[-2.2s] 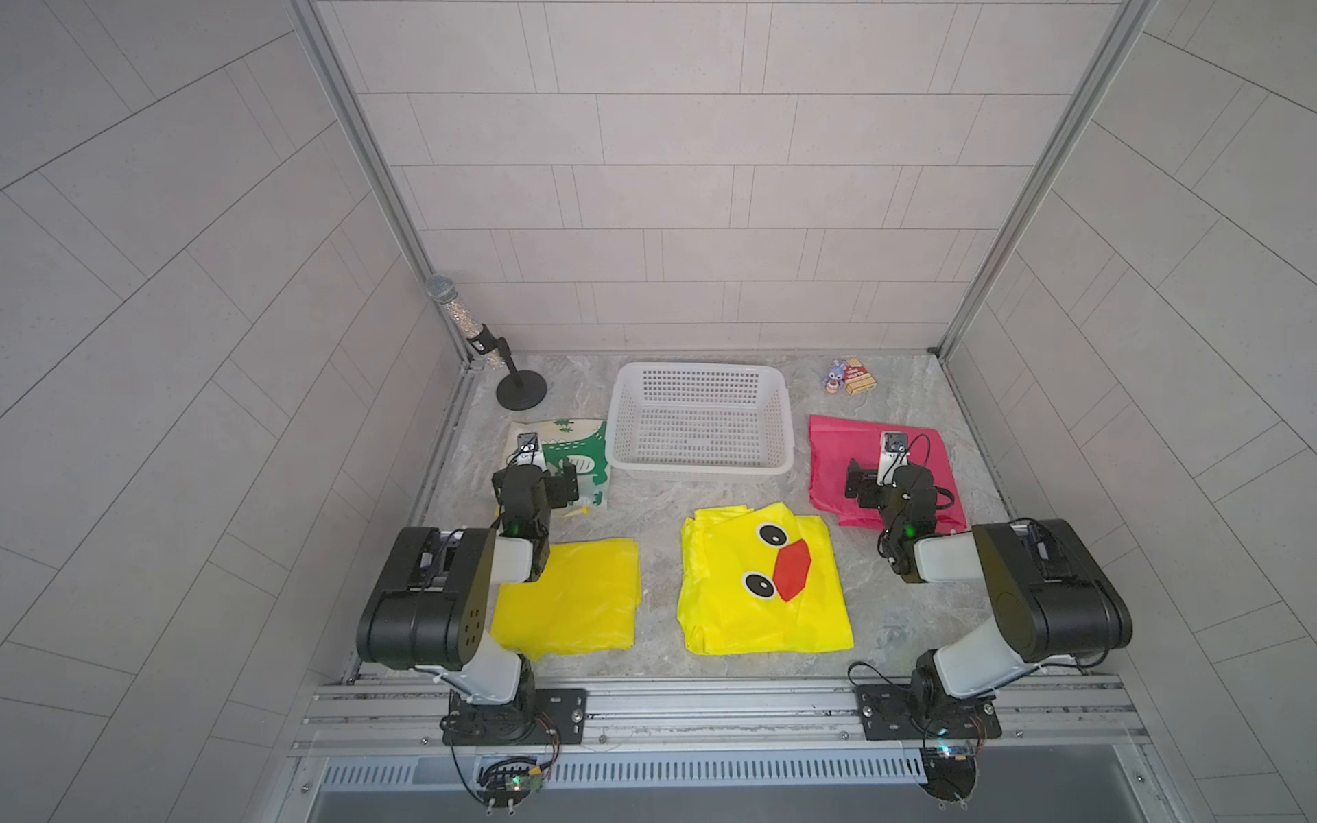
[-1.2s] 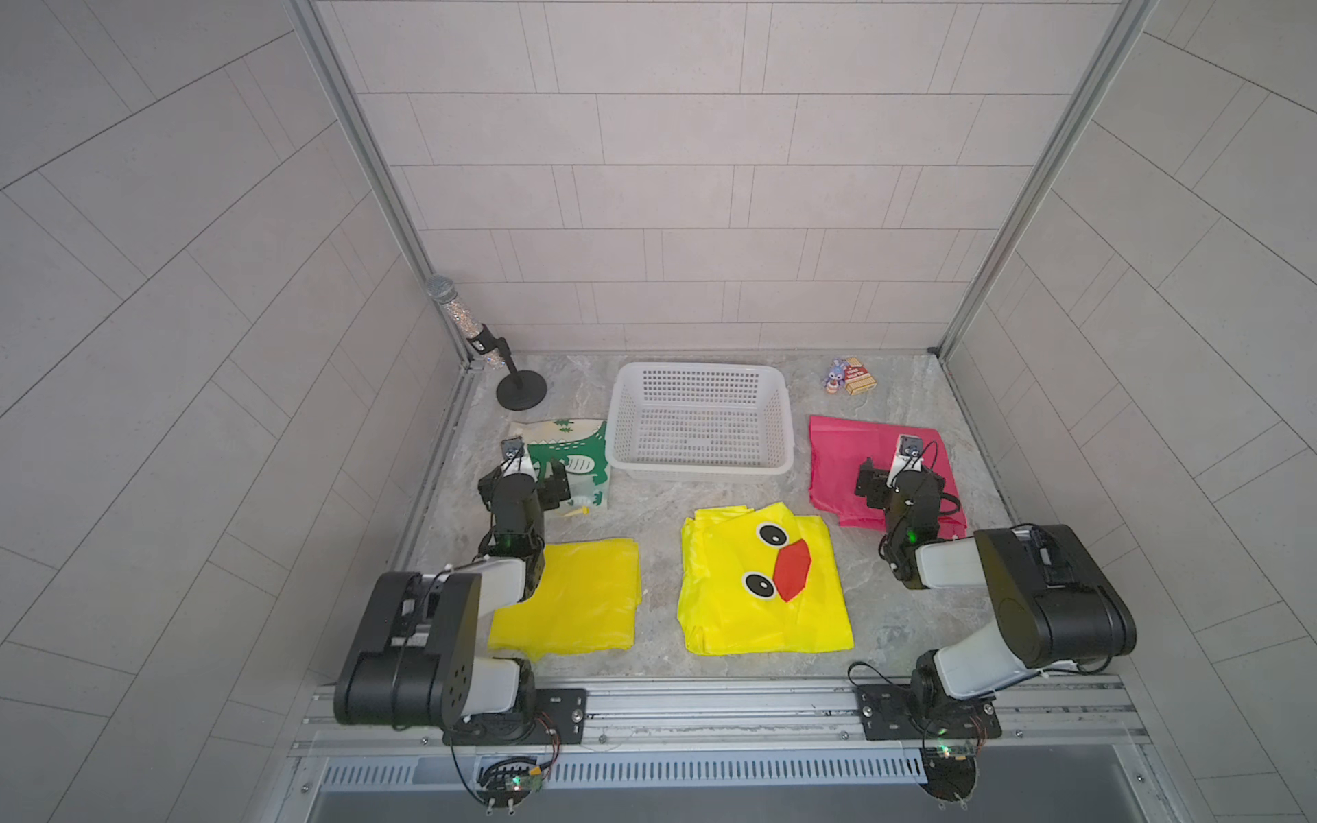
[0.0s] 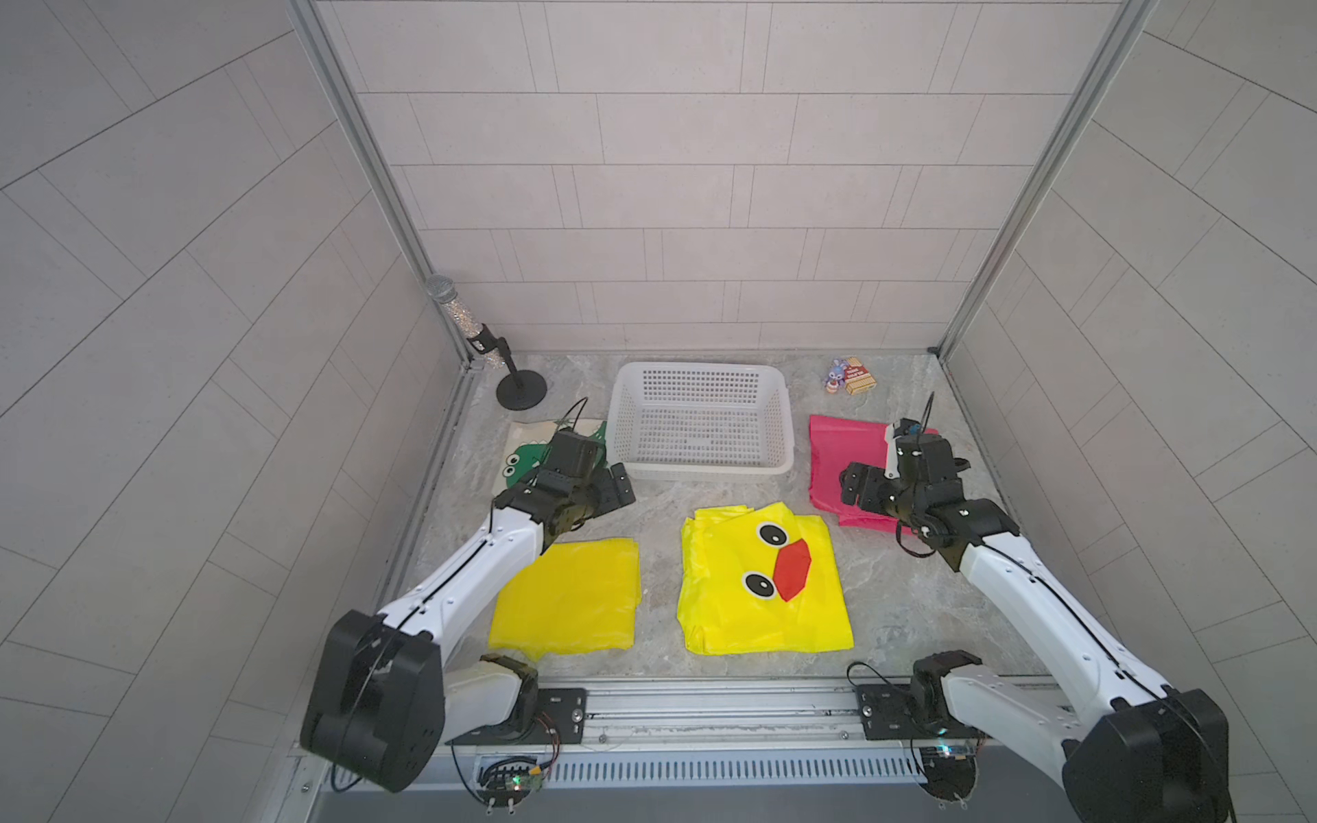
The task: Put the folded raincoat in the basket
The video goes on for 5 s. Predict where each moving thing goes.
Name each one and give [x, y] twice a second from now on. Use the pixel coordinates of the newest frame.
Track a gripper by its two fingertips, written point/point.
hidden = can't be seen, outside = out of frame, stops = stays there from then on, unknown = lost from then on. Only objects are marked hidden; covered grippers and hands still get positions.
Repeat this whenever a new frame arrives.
yellow duck raincoat: [763, 580] [763, 580] [763, 580] [763, 580] [769, 581] [765, 581] [763, 574] [760, 558] [756, 521] [737, 463] [713, 407]
left gripper: [619, 465]/[632, 498] [663, 500]/[671, 535] [689, 531]/[698, 564] [706, 533]/[718, 566] [717, 547]/[725, 572] [710, 569]/[712, 577] [709, 562]/[711, 570] [708, 545]/[710, 554] [710, 507]/[712, 515] [696, 449]/[696, 457] [681, 390]/[681, 399]
right gripper: [844, 496]/[848, 467] [825, 541]/[836, 512] [821, 576]/[833, 547] [813, 582]/[827, 553] [807, 578]/[817, 557] [815, 584]/[815, 576] [814, 571]/[814, 563] [810, 551]/[810, 543] [809, 521]/[809, 512] [789, 461]/[789, 455] [758, 408]/[758, 400]

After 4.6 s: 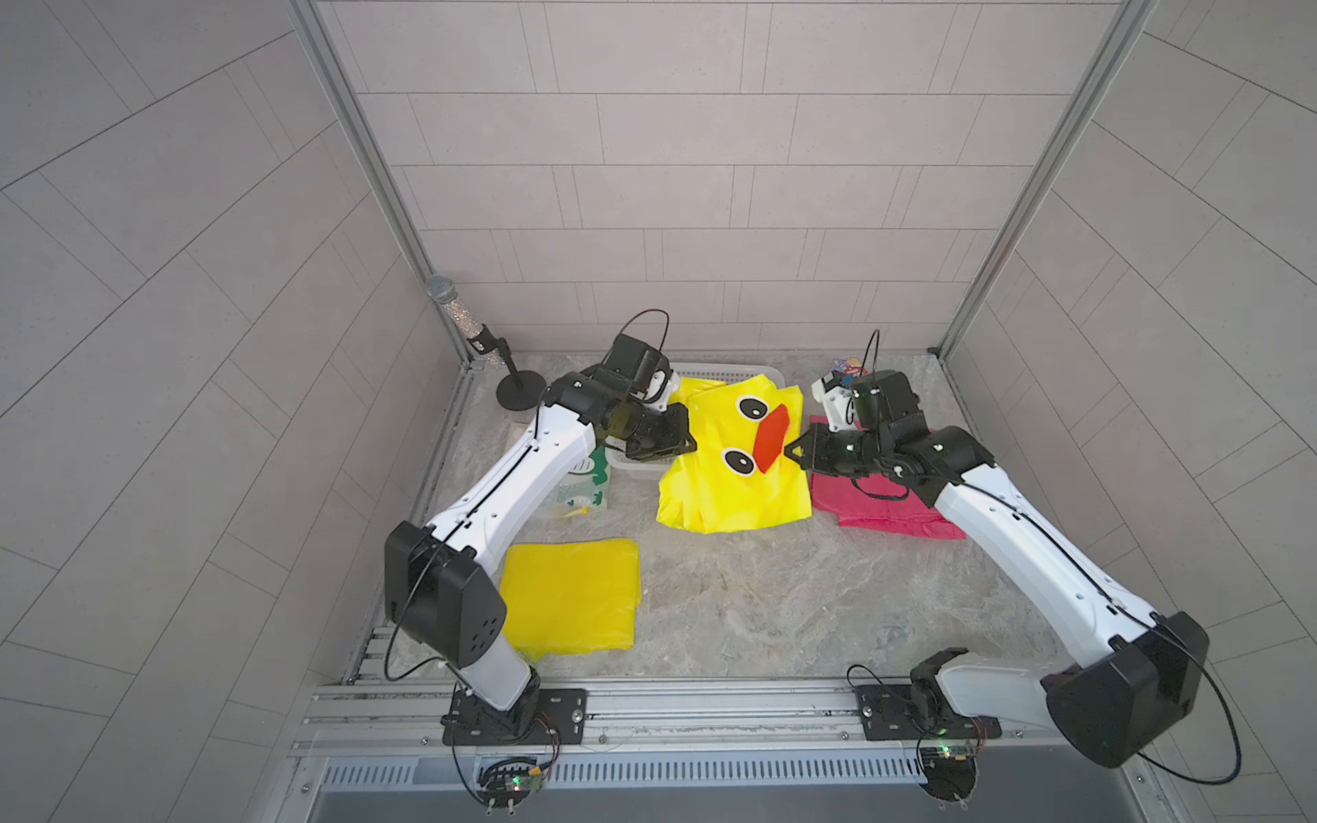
yellow duck raincoat: [735, 455] [710, 399] [700, 407] [695, 414] stops
left gripper: [694, 440]/[694, 449] [679, 383]/[679, 391] [666, 392]/[666, 399] [668, 386]/[671, 403] [671, 370]/[679, 399] [674, 369]/[684, 397] [676, 361]/[687, 390] [676, 352]/[690, 379] [652, 364]/[668, 391] [576, 418]/[597, 446] [549, 460]/[572, 489]
right gripper: [786, 453]/[786, 446] [753, 401]/[753, 393] [745, 406]/[745, 399] [737, 408]/[742, 394] [730, 405]/[741, 380] [732, 397]/[743, 372] [731, 391]/[742, 367] [728, 385]/[740, 361] [726, 412]/[740, 389] [726, 504]/[742, 482] [671, 576]/[685, 549]

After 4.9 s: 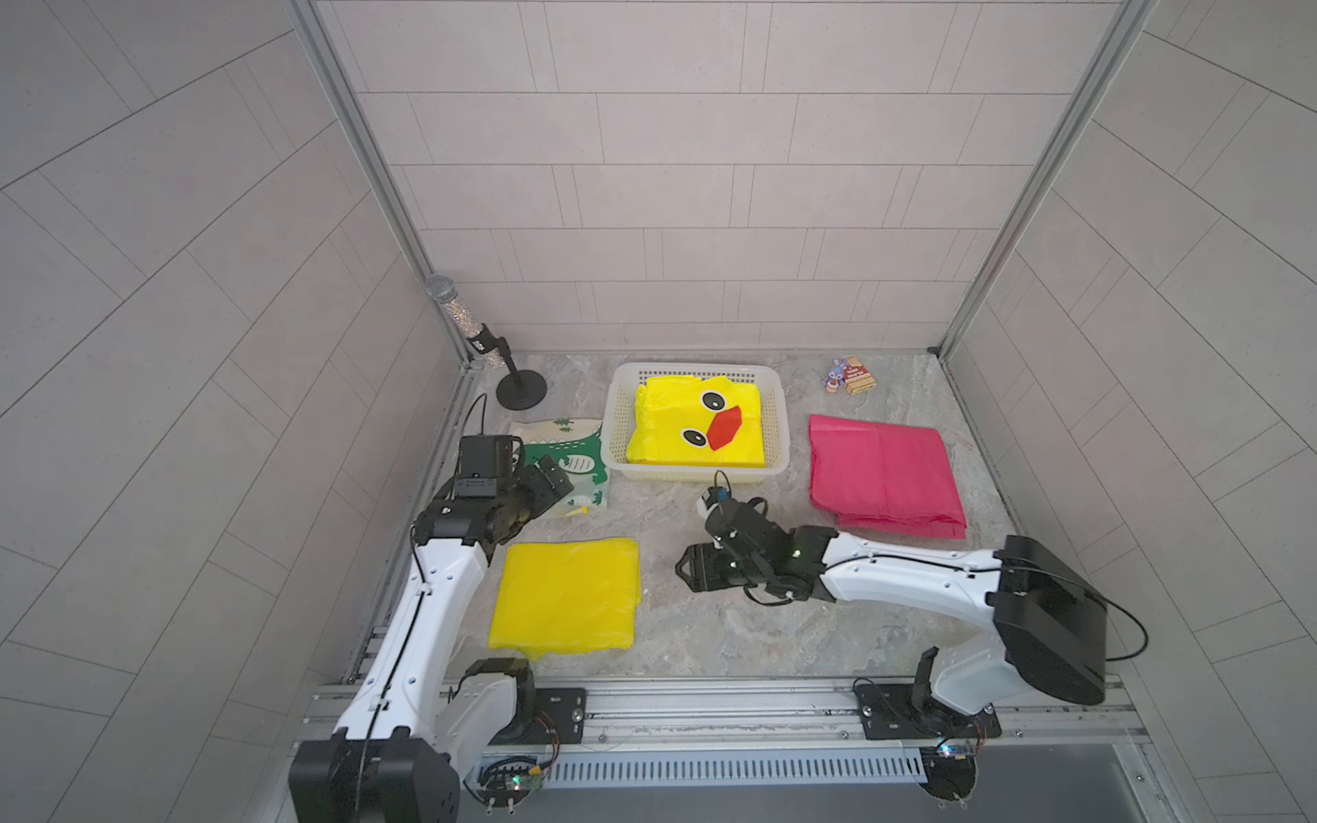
plain yellow raincoat: [566, 597] [566, 597] [562, 598] [583, 598] [641, 594] [705, 586] [722, 584] stops
left gripper: [549, 459]/[572, 488] [547, 468]/[568, 498] [544, 471]/[565, 502] [547, 470]/[567, 501] [572, 477]/[591, 508] [622, 497]/[639, 528] [648, 522]/[660, 554] [667, 527]/[679, 557] [672, 535]/[682, 560] [671, 557]/[674, 570] [671, 568]/[671, 576]
right gripper: [677, 574]/[691, 547] [633, 587]/[641, 559] [614, 590]/[617, 571] [634, 588]/[634, 576] [692, 588]/[693, 573] [761, 587]/[765, 566] [780, 586]/[789, 561] [768, 582]/[781, 555] [765, 582]/[776, 560] [768, 588]/[773, 576] [772, 593]/[772, 584]

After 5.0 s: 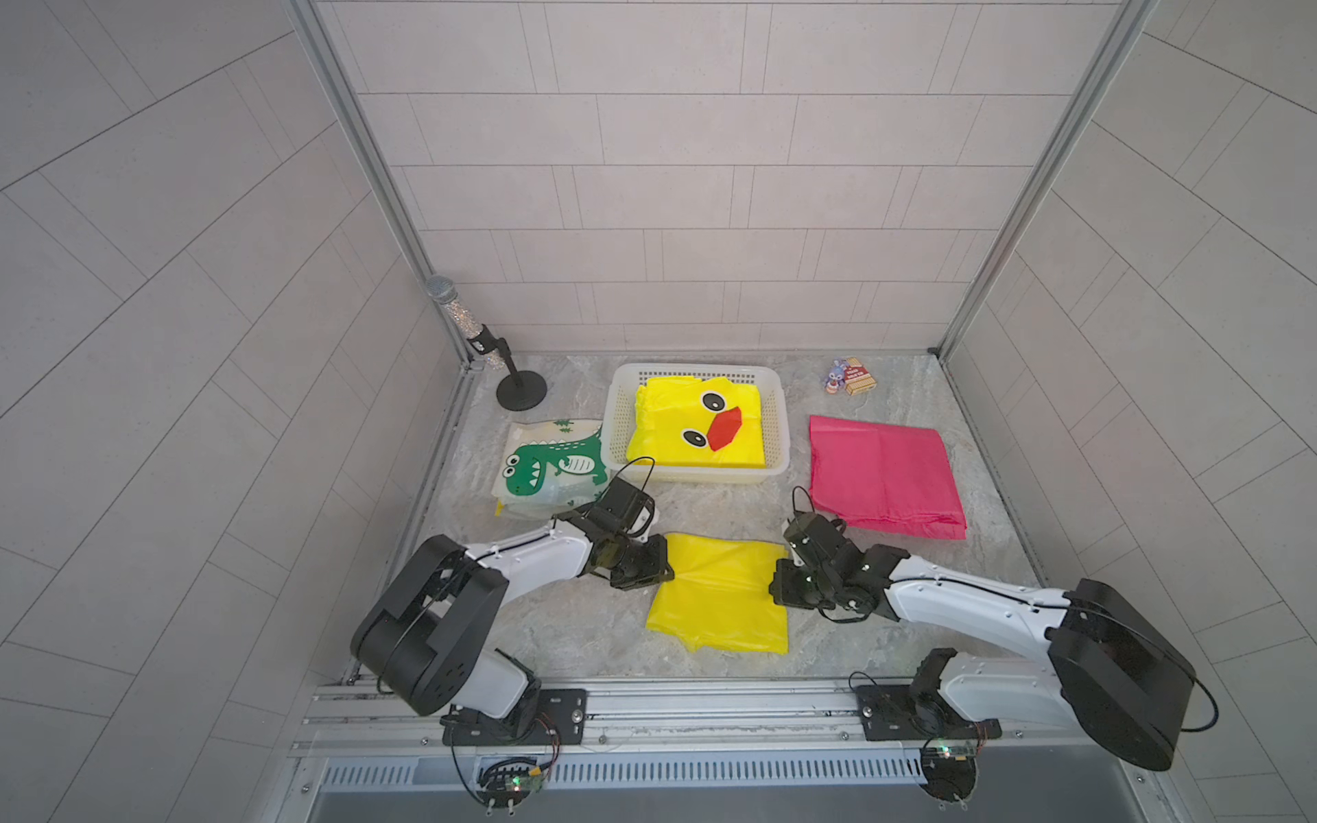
plain yellow raincoat: [722, 593] [722, 546] [720, 482] [699, 418] [698, 415] [696, 421] stops
left gripper: [671, 568]/[671, 576] [672, 526]/[672, 534] [675, 461]/[675, 469] [663, 397]/[663, 405] [663, 395]/[663, 401] [659, 387]/[660, 401] [655, 355]/[663, 386] [607, 379]/[620, 410] [549, 414]/[566, 440] [537, 424]/[550, 447] [545, 431]/[555, 453]
right gripper: [772, 593]/[772, 584] [769, 545]/[770, 537] [764, 478]/[766, 469] [742, 412]/[742, 405] [737, 407]/[737, 399] [732, 410]/[739, 393] [743, 397]/[754, 371] [791, 431]/[806, 409] [833, 491]/[852, 475] [832, 503]/[848, 488] [828, 515]/[845, 498]

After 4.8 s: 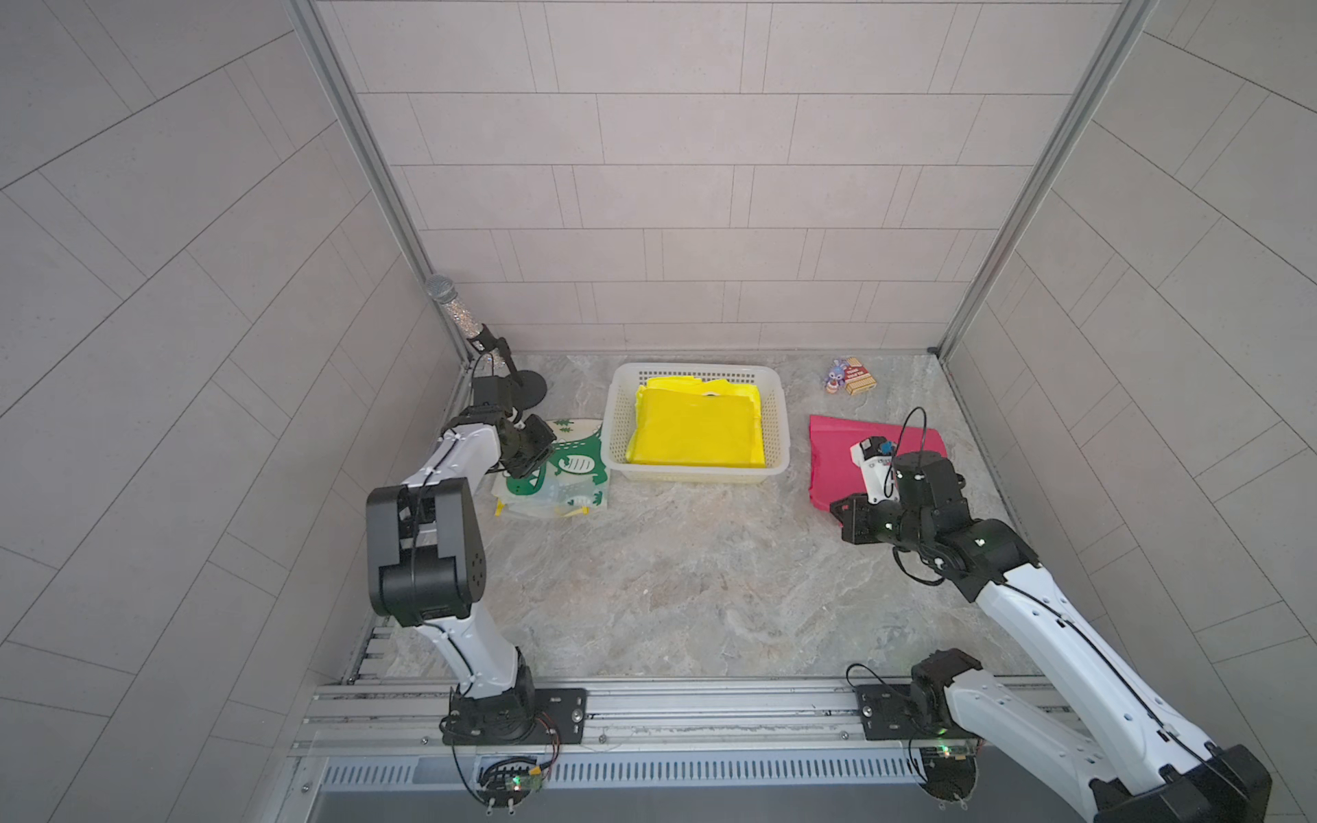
green dinosaur raincoat: [554, 467] [555, 473] [566, 503] [573, 538] [574, 545] [576, 545] [576, 545] [576, 545] [582, 548] [616, 562] [657, 564]
left gripper: [541, 422]/[552, 444] [552, 448]/[561, 469] [568, 490]/[574, 508] [572, 543]/[576, 556] [582, 567]/[589, 585] [577, 521]/[595, 543] [544, 488]/[572, 509] [520, 494]/[552, 512] [517, 501]/[551, 515] [546, 506]/[577, 524] [593, 518]/[616, 542]
right gripper: [829, 514]/[846, 498] [826, 516]/[843, 499] [824, 516]/[841, 500] [824, 516]/[840, 500] [817, 518]/[835, 500] [751, 534]/[772, 511] [659, 537]/[676, 511] [615, 540]/[630, 516] [620, 546]/[626, 533] [658, 557]/[661, 549] [701, 564]/[703, 556]

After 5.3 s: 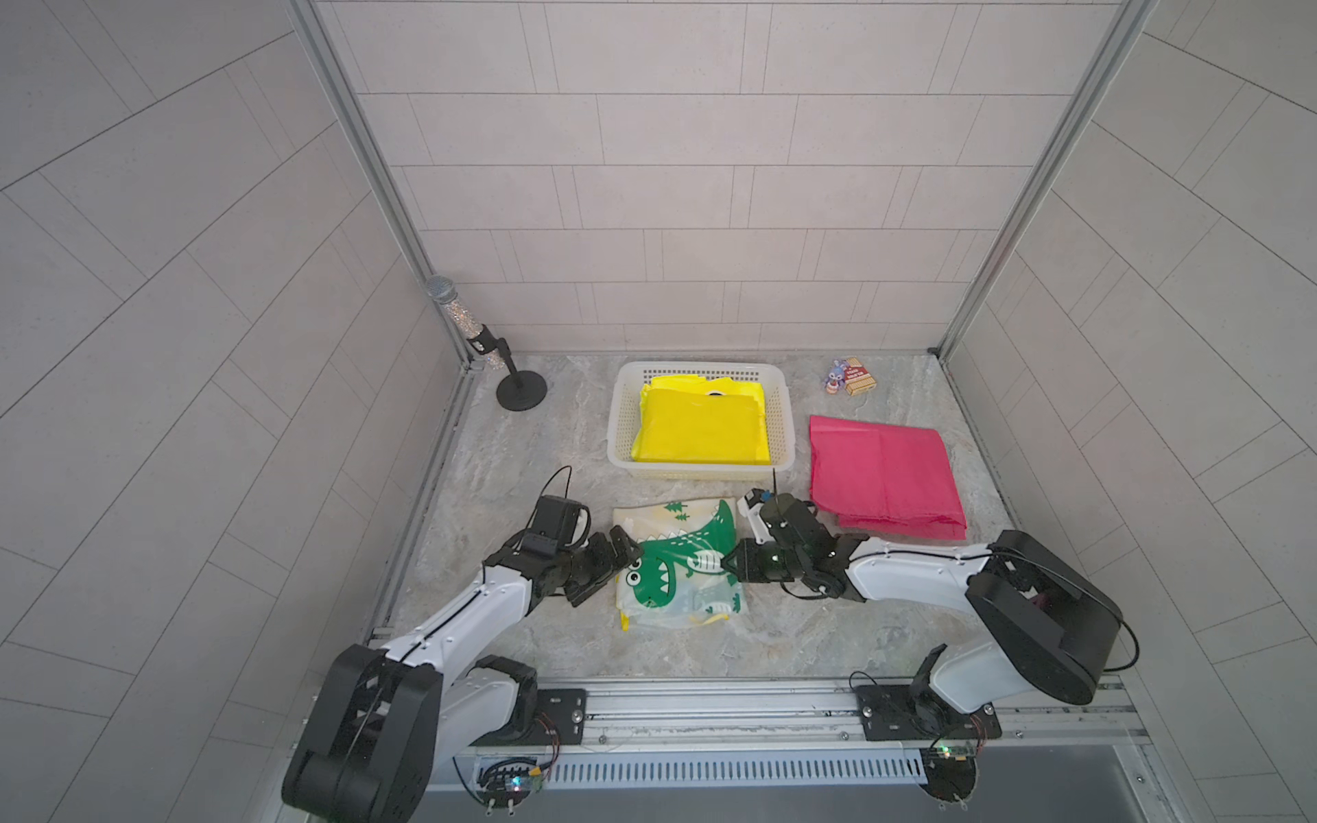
green dinosaur raincoat: [677, 562] [677, 562] [682, 556] [691, 517] [710, 435] [701, 407] stops
left gripper: [619, 527]/[638, 553] [636, 553]/[642, 566] [639, 561]/[639, 569] [645, 517]/[645, 525] [666, 432]/[666, 440] [661, 399]/[661, 407] [661, 405]/[664, 417] [654, 363]/[667, 391] [636, 342]/[651, 372] [603, 377]/[623, 405] [601, 418]/[623, 444]
right gripper: [722, 566]/[724, 558] [722, 566]/[724, 558] [725, 561]/[727, 553] [734, 522]/[736, 513] [751, 443]/[753, 435] [740, 414]/[742, 406] [735, 422]/[740, 411] [742, 411]/[758, 387] [784, 402]/[803, 381] [862, 443]/[880, 422] [873, 475]/[889, 446]

